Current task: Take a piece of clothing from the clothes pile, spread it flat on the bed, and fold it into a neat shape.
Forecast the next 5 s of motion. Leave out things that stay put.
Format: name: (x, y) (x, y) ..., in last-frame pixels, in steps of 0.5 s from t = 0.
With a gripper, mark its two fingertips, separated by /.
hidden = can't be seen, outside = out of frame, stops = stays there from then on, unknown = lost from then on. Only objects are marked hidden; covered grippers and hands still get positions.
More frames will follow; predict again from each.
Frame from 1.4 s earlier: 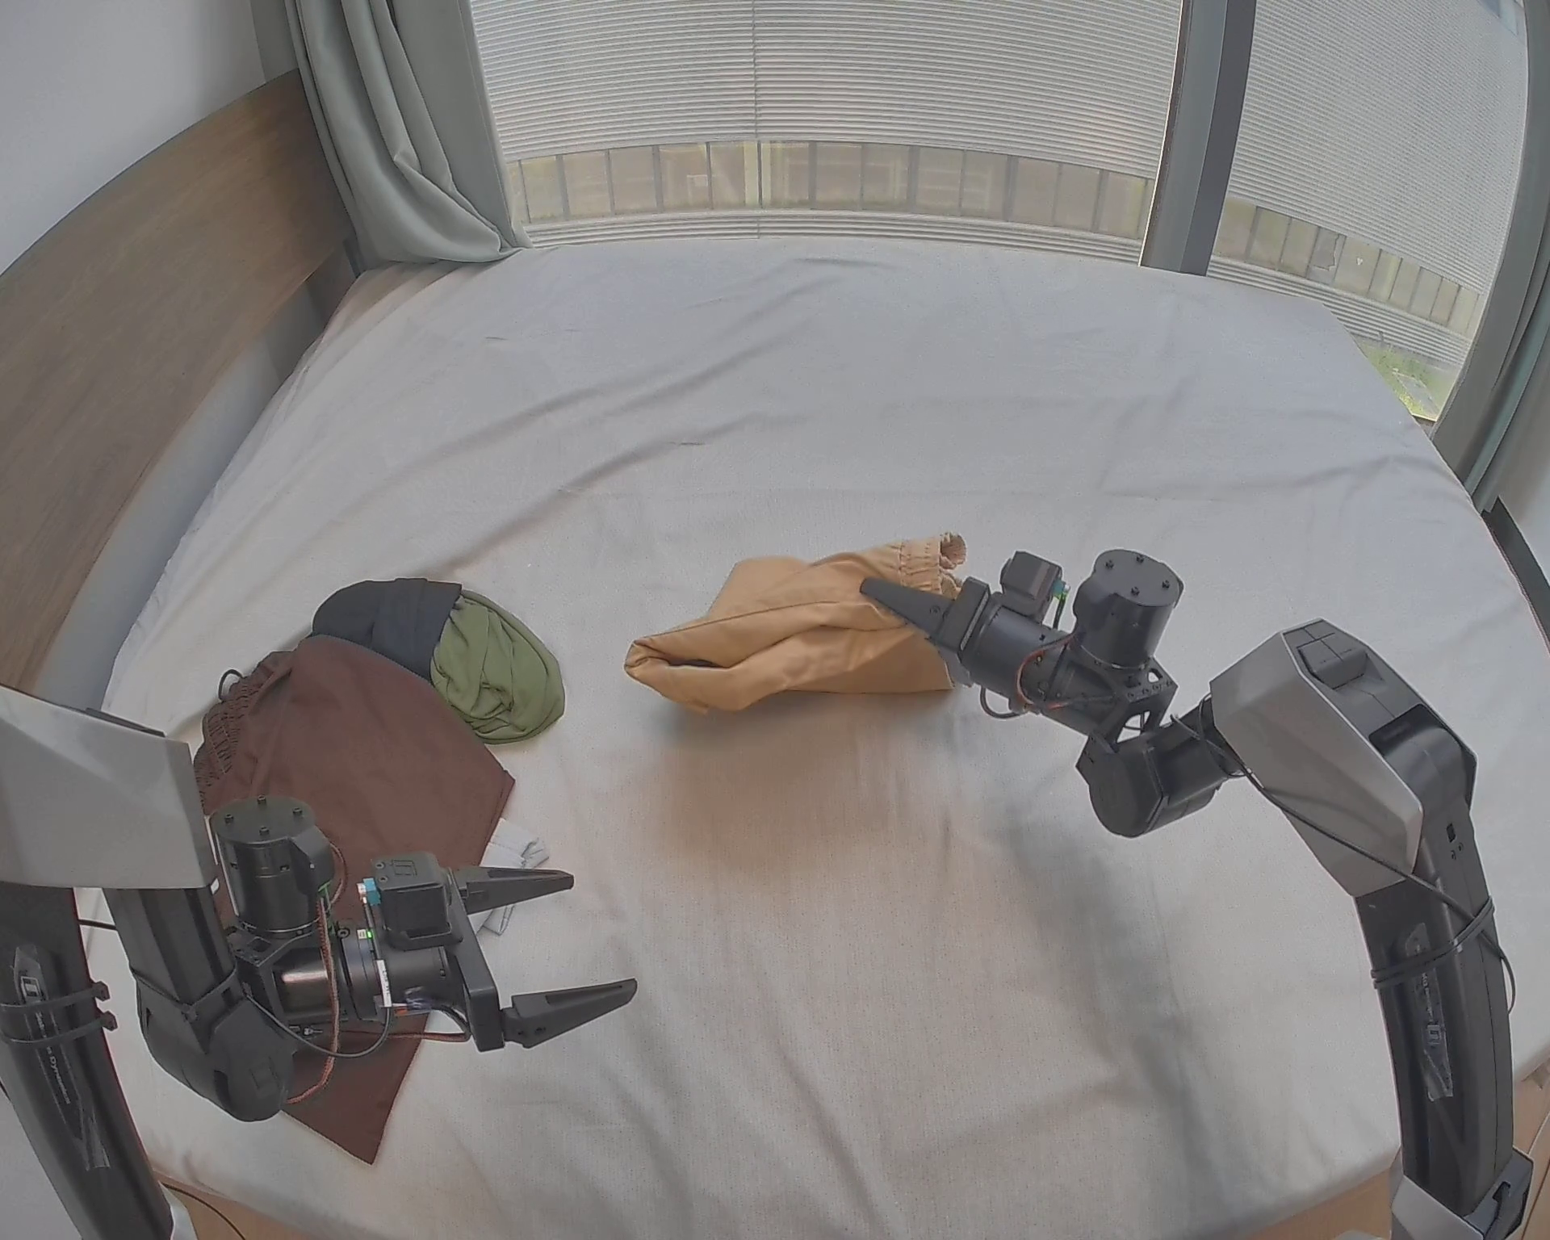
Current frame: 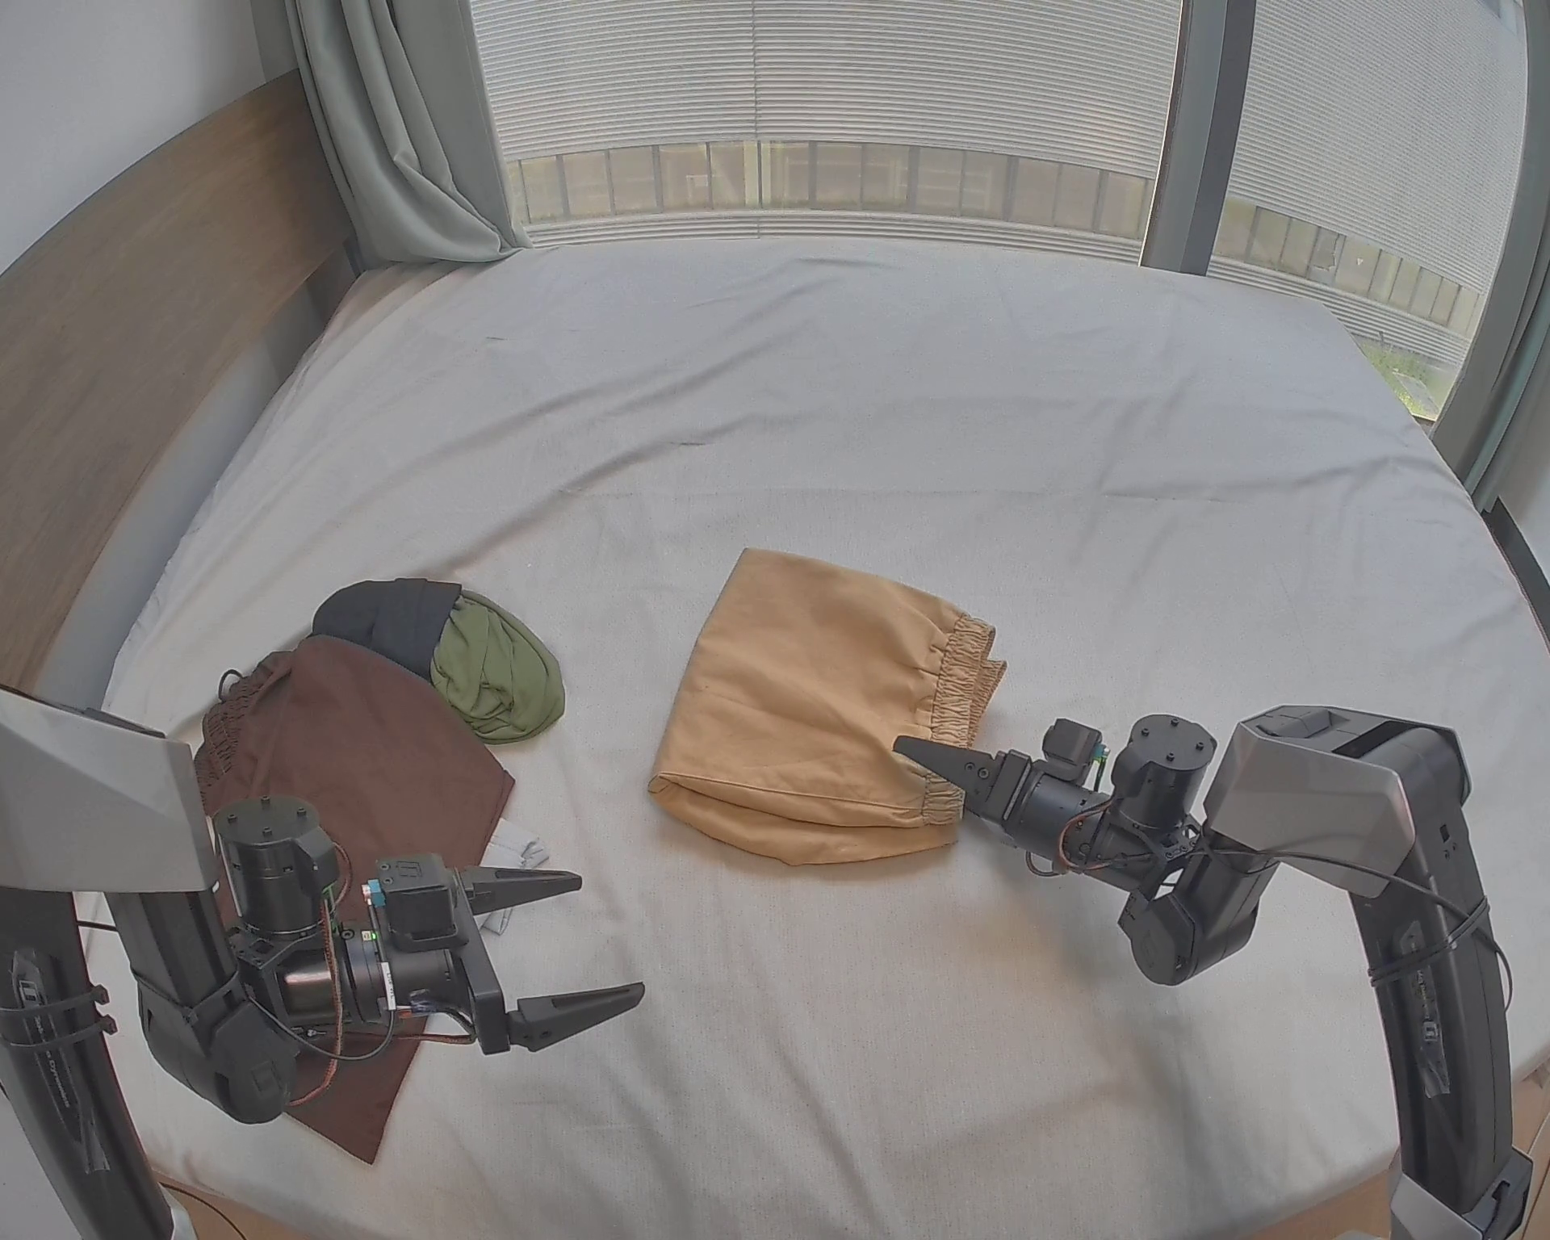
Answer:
robot's left gripper: (580, 886)/(639, 991) (582, 884)/(640, 990) (584, 884)/(642, 990) (582, 889)/(640, 993) (583, 886)/(641, 991) (565, 847)/(626, 967) (472, 787)/(552, 949) (313, 689)/(419, 769) (219, 666)/(317, 749) (194, 809)/(294, 922) (138, 960)/(243, 1102)
robot's right gripper: (902, 739)/(932, 772) (993, 638)/(1021, 675) (946, 578)/(976, 616) (908, 650)/(951, 677) (915, 624)/(963, 645) (963, 693)/(1033, 674) (1113, 736)/(1191, 677) (1286, 737)/(1351, 663) (1427, 804)/(1480, 706) (1502, 968)/outside (1493, 1037)/outside

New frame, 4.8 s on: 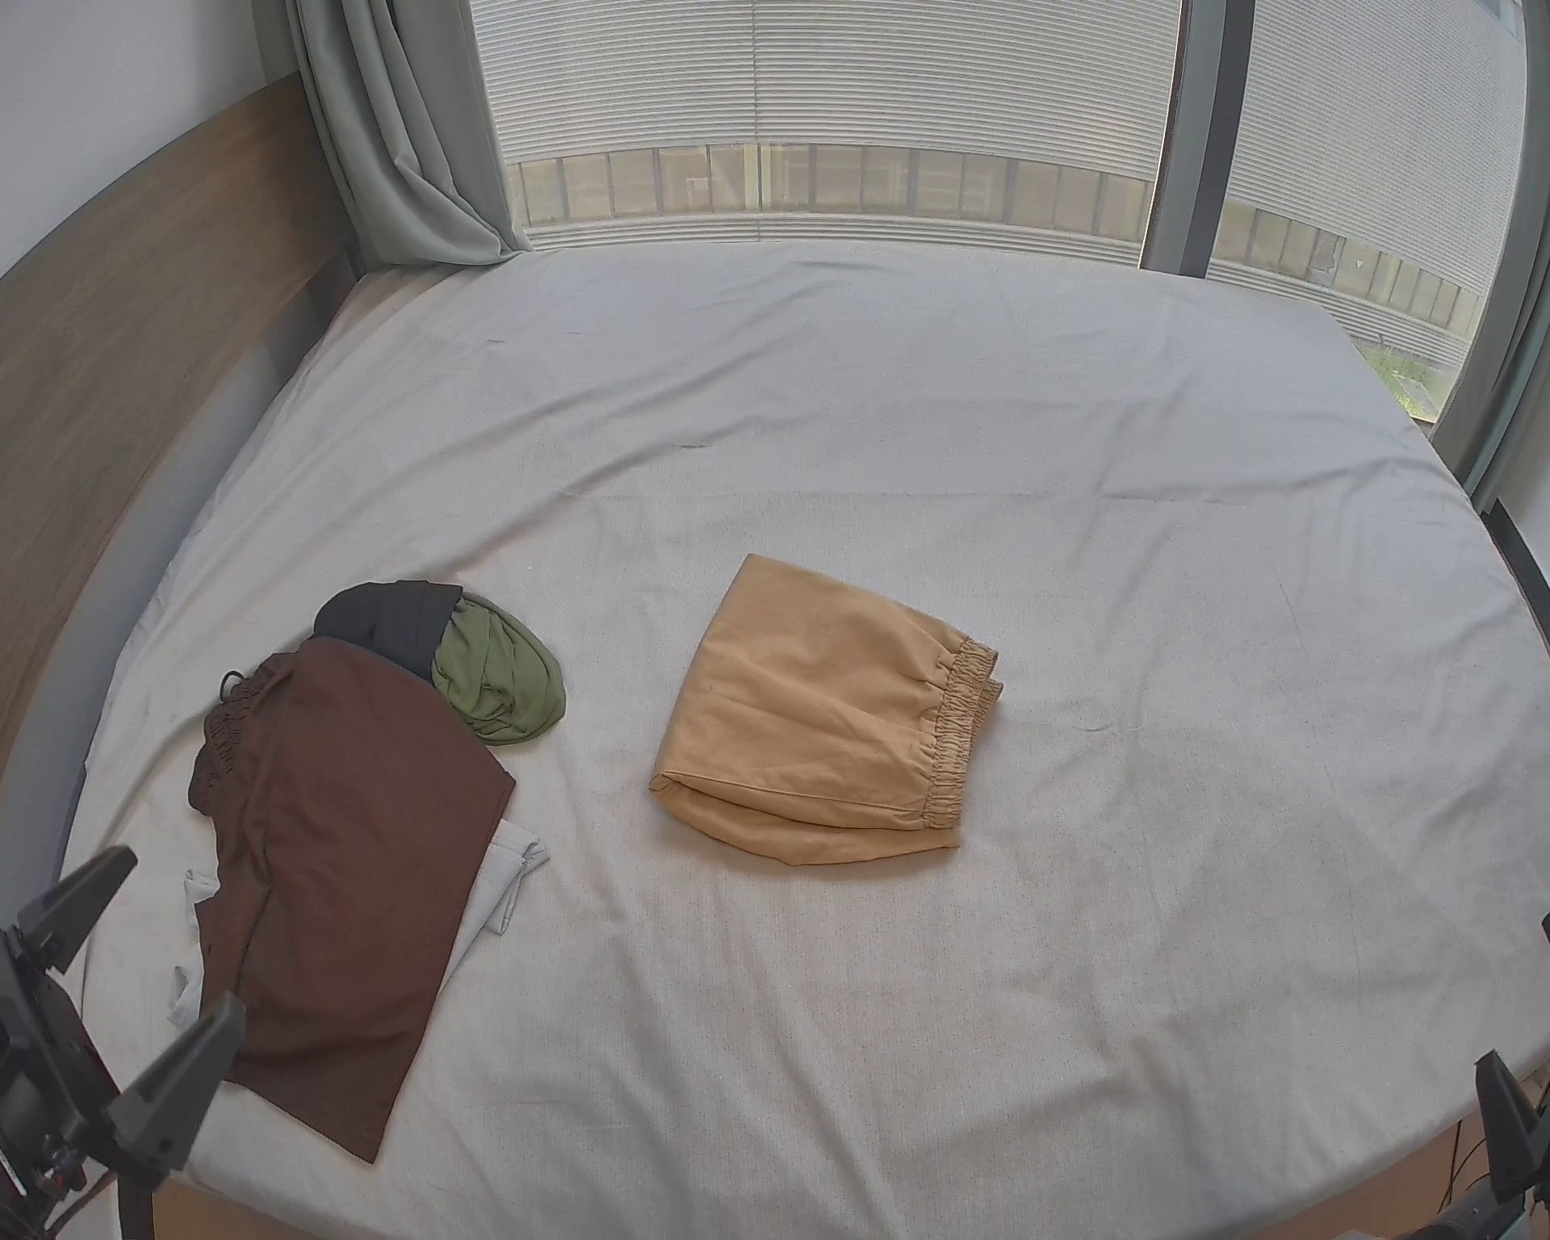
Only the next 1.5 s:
robot's left gripper: (130, 857)/(228, 999) (126, 1031)/(241, 1151) (87, 1032)/(205, 1128) (64, 1037)/(173, 1095)
robot's right gripper: (1488, 1052)/(1548, 916) (1449, 1049)/(1528, 973) (1462, 1034)/(1544, 982) (1458, 1039)/(1541, 981)

